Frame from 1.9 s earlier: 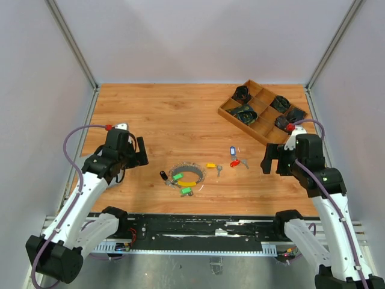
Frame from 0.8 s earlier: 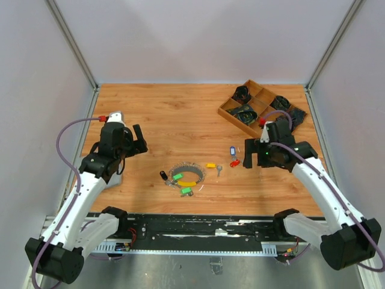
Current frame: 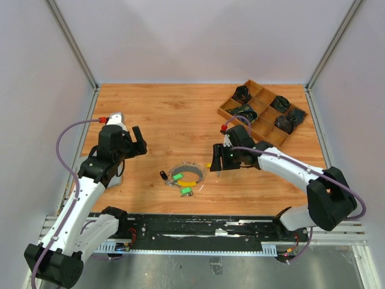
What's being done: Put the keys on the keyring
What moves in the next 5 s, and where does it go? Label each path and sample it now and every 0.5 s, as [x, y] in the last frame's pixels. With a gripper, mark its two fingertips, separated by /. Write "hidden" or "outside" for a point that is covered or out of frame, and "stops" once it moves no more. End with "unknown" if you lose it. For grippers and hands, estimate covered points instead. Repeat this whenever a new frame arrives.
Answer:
large keyring with yellow handle: [187, 175] [187, 175] [187, 175] [187, 175] [187, 175] [187, 175] [187, 175] [187, 174] [197, 164] hidden [203, 166]
robot's left gripper: [125, 147]/[144, 142] [128, 147]/[147, 143] [129, 147]/[147, 144] [130, 147]/[147, 144] [130, 147]/[147, 144] [130, 147]/[147, 144] [130, 147]/[147, 144] [130, 147]/[148, 144] [131, 147]/[148, 144] [132, 145]/[150, 143] [142, 140]/[160, 139]
robot's right gripper: [211, 170]/[222, 169] [206, 175]/[212, 175] [204, 177]/[210, 177] [205, 178]/[212, 175] [203, 183]/[210, 178] [200, 182]/[206, 176] [200, 183]/[205, 178] [200, 181]/[203, 178] [201, 177]/[201, 177] [201, 175]/[201, 175] [206, 162]/[206, 162]

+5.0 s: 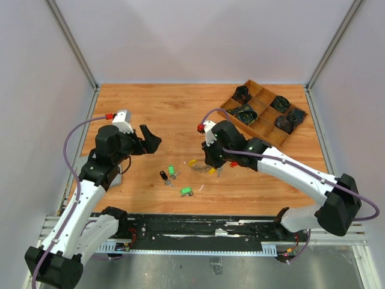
large keyring with yellow handle: [203, 166] [206, 167] [208, 167] [205, 171] [206, 174] [205, 175] [203, 176] [199, 176] [201, 180] [202, 176] [201, 171]
robot's left gripper: [142, 140]/[160, 139] [163, 134]/[179, 140] [177, 134]/[188, 145] [184, 145]/[188, 160] [189, 161]/[189, 169] [194, 160]/[194, 168] [195, 157]/[195, 164] [198, 159]/[198, 165] [200, 162]/[200, 163] [200, 160]/[200, 160] [201, 154]/[201, 154]
robot's right gripper: [206, 162]/[206, 162] [211, 158]/[211, 158] [219, 159]/[219, 158] [212, 164]/[212, 164] [208, 161]/[208, 161] [205, 160]/[205, 160] [204, 163]/[204, 163] [203, 163]/[203, 163] [202, 164]/[202, 164] [209, 168]/[209, 154] [212, 170]/[213, 156]

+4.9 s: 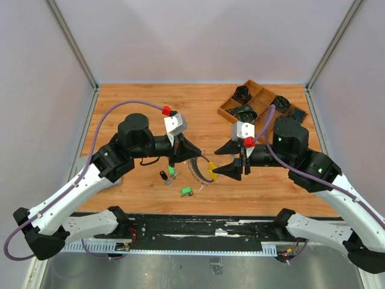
large keyring with yellow handle: [202, 170] [197, 178] [197, 180] [197, 181] [197, 181] [198, 182] [197, 182] [196, 178] [193, 159] [203, 160] [212, 164]
robot's left gripper: [201, 153]/[201, 153] [197, 163]/[197, 163] [197, 164]/[197, 164] [197, 165]/[197, 165] [197, 165]/[197, 165] [197, 166]/[197, 166] [197, 167]/[197, 167] [185, 154]/[189, 164] [180, 141]/[187, 150] [183, 133]/[190, 140] [167, 154]/[187, 160]
robot's right gripper: [213, 170]/[214, 154] [206, 167]/[207, 157] [200, 166]/[200, 160] [198, 166]/[198, 162] [197, 168]/[197, 164] [198, 169]/[198, 163] [198, 166]/[198, 165] [200, 162]/[200, 162] [197, 149]/[197, 149] [206, 140]/[206, 140] [218, 144]/[218, 143]

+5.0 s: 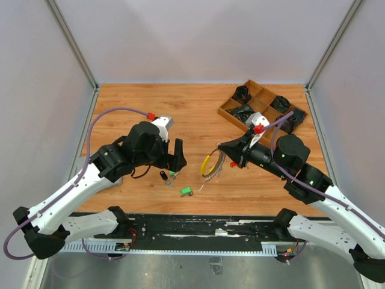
large keyring with yellow handle: [213, 164] [210, 164] [214, 161] [221, 155] [221, 154] [229, 157] [227, 159] [224, 163] [223, 165] [218, 163] [216, 165]
robot's left gripper: [166, 156]/[186, 162] [166, 141]/[185, 148] [189, 131]/[203, 145] [204, 134]/[209, 142] [212, 141]/[213, 146] [218, 141]/[219, 146] [224, 141]/[225, 147] [225, 140]/[226, 147] [228, 145]/[228, 145] [223, 141]/[223, 141] [217, 149]/[217, 149]
robot's right gripper: [219, 145]/[219, 145] [221, 151]/[221, 150] [222, 143]/[222, 143] [226, 141]/[226, 141] [229, 139]/[229, 139] [234, 141]/[234, 140] [231, 140]/[231, 139] [230, 140]/[230, 140] [230, 141]/[230, 140] [235, 153]/[236, 141] [233, 162]/[234, 150]

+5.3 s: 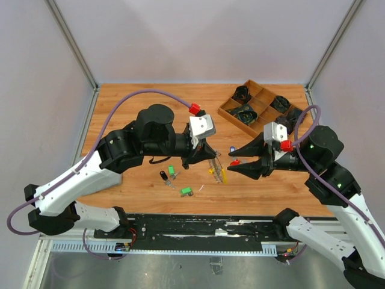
large keyring with yellow handle: [218, 168] [216, 174] [218, 177] [220, 180] [220, 176] [219, 172] [217, 171] [219, 172] [222, 170] [218, 165] [210, 162]
robot's left gripper: [216, 156]/[216, 156] [215, 164]/[215, 164] [215, 166]/[215, 166] [208, 161]/[208, 164] [207, 151]/[208, 156] [217, 149]/[219, 157] [218, 147]/[220, 155] [221, 150]/[221, 154] [221, 151]/[222, 152] [219, 149]/[219, 149] [210, 144]/[210, 144]
robot's right gripper: [227, 166]/[227, 154] [219, 166]/[219, 156] [216, 165]/[216, 164] [221, 162]/[221, 162] [224, 153]/[224, 153] [224, 151]/[224, 151] [221, 152]/[221, 152] [221, 151]/[221, 151] [221, 151]/[221, 151] [223, 156]/[225, 146] [240, 155]/[246, 142]

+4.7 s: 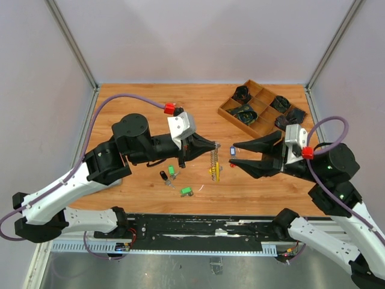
large keyring with yellow handle: [215, 163] [207, 161] [201, 160] [199, 161] [201, 164] [199, 165] [200, 168] [201, 167] [201, 168] stops
key with yellow tag: [215, 170] [215, 170] [215, 170] [215, 170] [215, 170] [215, 170] [215, 170] [215, 170] [214, 170] [215, 162] [221, 152]
robot's left gripper: [216, 146]/[216, 146] [207, 147]/[207, 147] [197, 147]/[197, 147] [191, 149]/[191, 149] [196, 153]/[196, 153] stops
robot's right gripper: [229, 157]/[232, 144] [239, 155]/[245, 143] [237, 148]/[244, 141] [229, 158]/[236, 154] [221, 162]/[227, 160] [219, 167]/[224, 165] [218, 169]/[223, 166] [217, 166]/[220, 165] [217, 165]/[218, 165] [217, 158]/[218, 158] [225, 144]/[225, 144]

